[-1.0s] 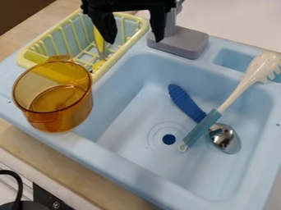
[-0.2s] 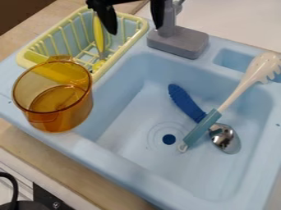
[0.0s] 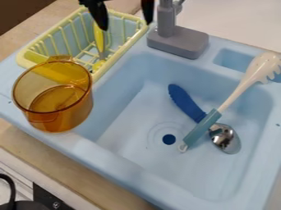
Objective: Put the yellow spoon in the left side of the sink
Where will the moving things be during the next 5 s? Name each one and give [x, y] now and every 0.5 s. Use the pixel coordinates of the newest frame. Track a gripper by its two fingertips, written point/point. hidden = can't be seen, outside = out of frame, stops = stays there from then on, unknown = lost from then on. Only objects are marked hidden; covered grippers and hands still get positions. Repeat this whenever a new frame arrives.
yellow spoon: [99, 44] [99, 44] [99, 44] [99, 44] [99, 44] [99, 44] [99, 44] [97, 44] [92, 36] [95, 22] [107, 16]
black robot gripper: [105, 31]/[148, 25] [83, 28]/[123, 23] [79, 28]/[117, 25] [81, 35]/[117, 32] [83, 41]/[117, 40] [85, 47]/[117, 46] [86, 50]/[114, 50] [92, 47]/[107, 47] [87, 35]/[103, 34] [88, 20]/[106, 18] [95, 14]/[114, 10]

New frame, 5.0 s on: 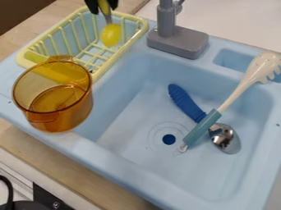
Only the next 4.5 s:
yellow spoon: [107, 16] [136, 26] [178, 44] [184, 52] [161, 68] [143, 90] [144, 107] [140, 117] [134, 121] [151, 114]
black robot gripper: [95, 14]/[114, 10] [118, 23]/[136, 17] [157, 40]/[177, 32] [164, 46]/[184, 39] [144, 59]/[164, 55] [128, 78]/[148, 75] [129, 94]/[149, 91] [126, 103]/[145, 100] [120, 107]/[139, 105] [119, 106]/[152, 102]

